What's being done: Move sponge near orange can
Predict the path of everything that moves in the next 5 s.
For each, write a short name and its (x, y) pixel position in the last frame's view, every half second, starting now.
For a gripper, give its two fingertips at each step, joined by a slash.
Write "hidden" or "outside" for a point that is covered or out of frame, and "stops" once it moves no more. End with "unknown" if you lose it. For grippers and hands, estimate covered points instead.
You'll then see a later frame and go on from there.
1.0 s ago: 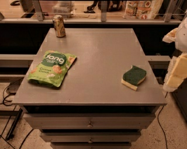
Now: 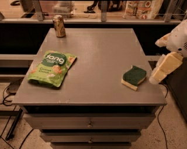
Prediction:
green and yellow sponge: (134, 77) (134, 77) (134, 77) (134, 77) (134, 77) (133, 76) (131, 72) (130, 61) (129, 43) (122, 49) (103, 47)
robot gripper: (153, 81)/(154, 73) (141, 81)/(142, 72) (137, 84)/(138, 74) (133, 87)/(135, 76) (128, 91)/(131, 77) (127, 86)/(129, 78) (126, 81)/(128, 74) (125, 70)/(127, 63) (124, 53)/(126, 46) (117, 57)/(119, 51) (98, 54)/(100, 48)

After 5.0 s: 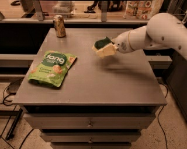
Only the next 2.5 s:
green and yellow sponge: (103, 47) (91, 44) (80, 42) (74, 40) (67, 37) (69, 39)
robot gripper: (98, 54)/(100, 48) (85, 51)/(88, 45) (75, 49)/(77, 43) (69, 47)/(71, 41) (63, 43)/(65, 38) (60, 42)/(63, 36)

